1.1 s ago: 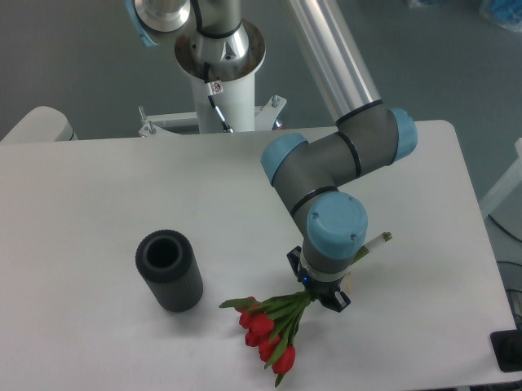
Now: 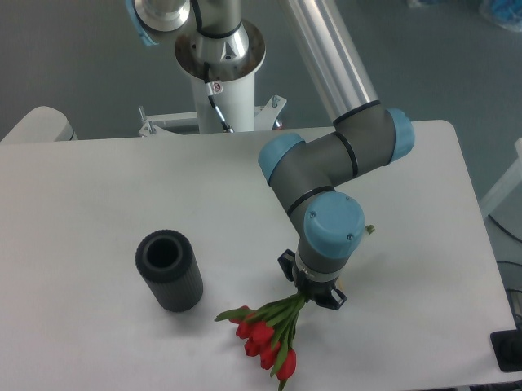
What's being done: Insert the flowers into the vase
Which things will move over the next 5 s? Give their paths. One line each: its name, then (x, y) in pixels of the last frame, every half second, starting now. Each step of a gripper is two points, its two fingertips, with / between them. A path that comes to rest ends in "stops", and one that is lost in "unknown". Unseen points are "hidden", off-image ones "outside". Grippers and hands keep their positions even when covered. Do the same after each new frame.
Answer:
red tulip bouquet: (284, 320) (254, 329) (204, 347) (175, 340) (153, 319) (144, 281) (139, 257) (128, 251) (117, 245) (115, 242) (116, 241)
gripper: (307, 296)/(303, 292) (270, 307)/(266, 304) (221, 326)/(216, 322) (188, 335)/(183, 330) (164, 306)/(159, 299) (158, 277)/(153, 270) (151, 255)/(146, 247) (141, 250)/(137, 242) (127, 252)/(122, 244) (131, 256)/(127, 248) (131, 256)/(127, 247)

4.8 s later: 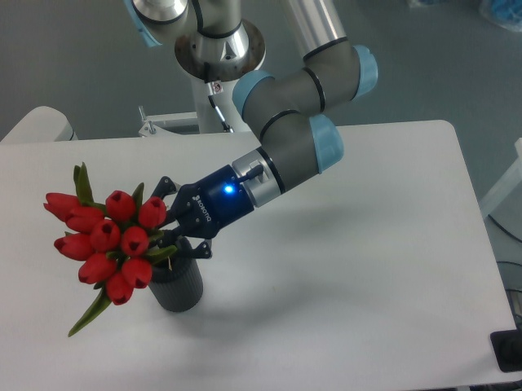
red tulip bouquet: (117, 242) (115, 240) (119, 241) (127, 246) (137, 255) stops
gripper: (132, 255)/(128, 246) (132, 256)/(128, 247) (137, 260)/(132, 249) (148, 268)/(136, 244) (164, 274)/(145, 239) (201, 276)/(172, 232) (243, 278)/(209, 236) (304, 294)/(265, 254) (359, 299)/(316, 268) (368, 296)/(327, 267) (359, 291)/(324, 259)

